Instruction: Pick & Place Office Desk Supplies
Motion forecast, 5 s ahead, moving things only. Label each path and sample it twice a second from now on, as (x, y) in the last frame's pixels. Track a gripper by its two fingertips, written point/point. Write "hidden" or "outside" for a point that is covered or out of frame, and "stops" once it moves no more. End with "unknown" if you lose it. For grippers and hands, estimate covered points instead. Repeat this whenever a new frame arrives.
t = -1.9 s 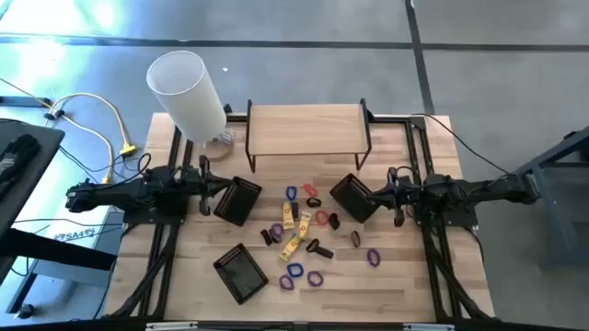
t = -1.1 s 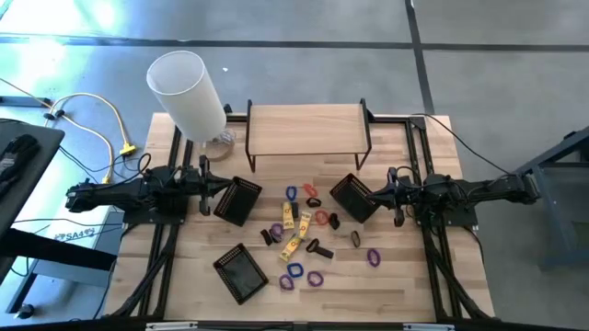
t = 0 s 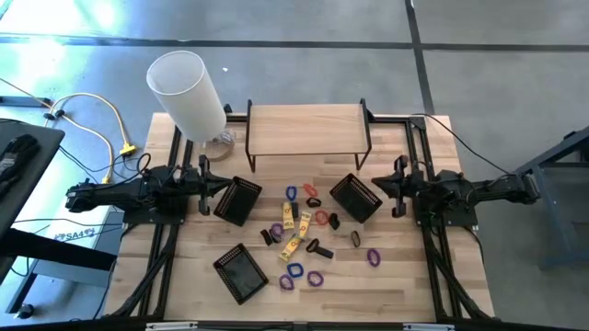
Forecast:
robot's right gripper: (370, 181)/(370, 181) (372, 189)/(372, 189) (371, 241)/(371, 241) (384, 239)/(384, 239) (379, 242)/(390, 238) (379, 245)/(392, 240) (374, 255)/(387, 249) (374, 257)/(386, 250) (377, 257)/(379, 256) (379, 256)/(379, 256) (388, 243)/(388, 243)

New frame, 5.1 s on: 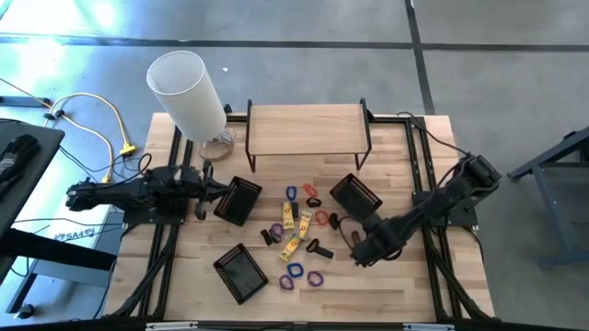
robot's left gripper: (235, 192)/(235, 192) (232, 196)/(229, 204) (237, 191)/(235, 200) (241, 194)/(239, 202) (243, 192)/(242, 201) (243, 192)/(242, 200) (243, 192)/(241, 201) (242, 189)/(241, 198) (242, 191)/(241, 199) (242, 197)/(240, 206) (243, 198)/(241, 207)
robot's right gripper: (387, 240)/(387, 240) (372, 203)/(372, 203) (359, 181)/(359, 181) (349, 190)/(349, 190) (346, 193)/(350, 186) (342, 214)/(346, 204) (363, 256)/(370, 248) (359, 252)/(368, 246) (352, 246)/(361, 240) (351, 241)/(358, 236) (355, 235)/(355, 235)

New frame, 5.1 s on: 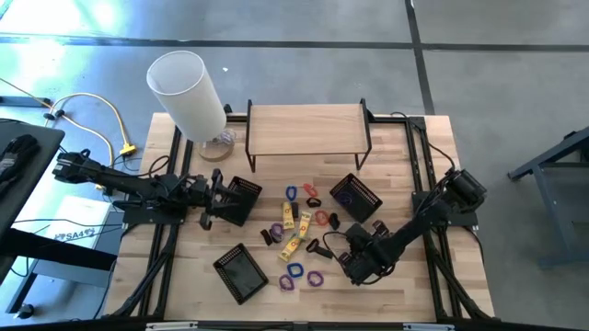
dark brown hair tie: hidden (311, 237) (277, 225) (273, 227) (273, 227) (271, 227) (271, 226) (271, 226) (275, 226) hidden hidden
robot's left gripper: (243, 197)/(241, 206) (242, 204)/(240, 214) (250, 208)/(248, 218) (263, 214)/(261, 225) (272, 219)/(268, 236) (275, 216)/(272, 233) (275, 218)/(272, 232) (274, 222)/(273, 228) (274, 224)/(274, 224) (262, 212)/(262, 212) (234, 200)/(235, 200)
robot's right gripper: (353, 240)/(354, 240) (311, 237)/(311, 237) (278, 229)/(278, 229) (275, 230)/(275, 230) (275, 229)/(275, 229) (274, 229)/(274, 229) (273, 229)/(273, 229) (274, 229)/(274, 228) (276, 232)/(276, 225) (285, 243)/(287, 230) (286, 244)/(288, 232)

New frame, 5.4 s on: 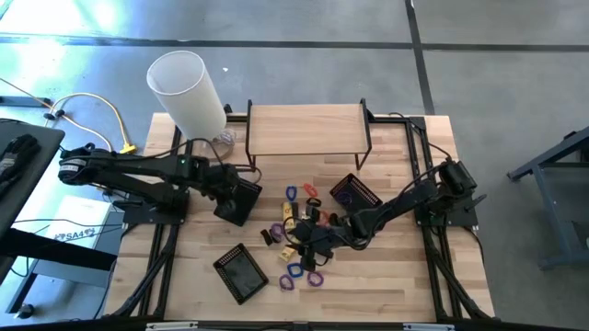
robot's left gripper: (233, 196)/(235, 200) (234, 189)/(238, 197) (249, 199)/(250, 208) (256, 219)/(255, 229) (270, 231)/(270, 241) (277, 223)/(277, 233) (273, 233)/(272, 243) (271, 241)/(269, 251) (274, 243)/(274, 254) stops
robot's right gripper: (286, 246)/(288, 235) (290, 247)/(292, 237) (318, 255)/(321, 246) (335, 257)/(339, 249) (329, 243)/(334, 234) (327, 235)/(333, 227) (328, 246)/(333, 237) (329, 253)/(333, 244) (323, 265)/(325, 256) (324, 264)/(327, 255) (322, 256)/(326, 248)

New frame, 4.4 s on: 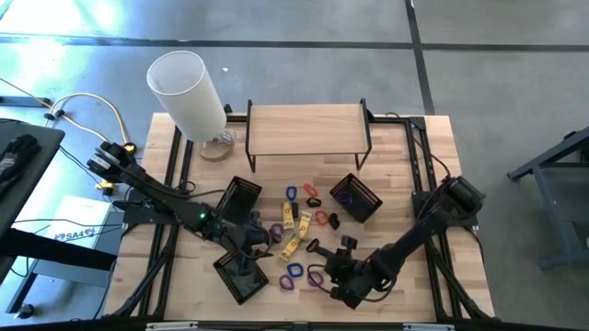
black USB stick: (326, 253) (326, 253) (325, 252) (324, 252) (311, 268) (298, 272) (294, 270) stops
robot's left gripper: (275, 245)/(274, 255) (275, 245)/(273, 256) (274, 246)/(273, 257) (272, 252)/(270, 262) (287, 261)/(283, 272) (298, 269)/(294, 280) (300, 267)/(296, 278) (300, 267)/(296, 278) (300, 267)/(296, 278) (299, 268)/(298, 272) (298, 270)/(298, 271)
robot's right gripper: (324, 266)/(326, 257) (323, 258)/(326, 250) (323, 248)/(326, 241) (324, 245)/(324, 245) (312, 267)/(312, 267) (305, 271)/(305, 271) (300, 266)/(300, 266) stops

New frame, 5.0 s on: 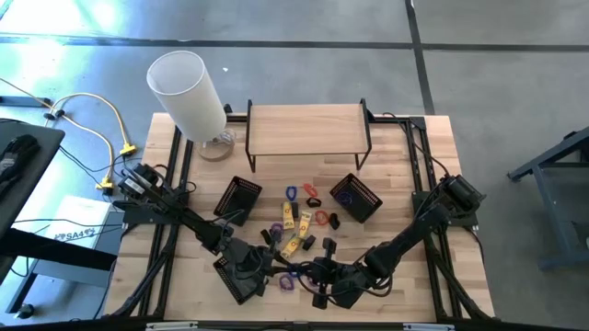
black USB stick: (291, 268) (291, 268) (293, 268) hidden hidden hidden hidden hidden hidden hidden (239, 208)
robot's left gripper: (298, 270)/(298, 271) (296, 273)/(296, 273) (289, 259)/(289, 259) (254, 211)/(254, 211) (233, 189)/(233, 189) (238, 193)/(238, 193) (237, 193)/(240, 198) (241, 197)/(245, 203) (266, 212)/(268, 219) (270, 227)/(272, 238) (277, 252)/(275, 271)
robot's right gripper: (297, 268)/(297, 268) (297, 277)/(298, 270) (303, 290)/(303, 284) (302, 283)/(303, 277) (302, 281)/(302, 276) (302, 281)/(303, 275) (302, 280)/(303, 275) (303, 273)/(304, 268) stops

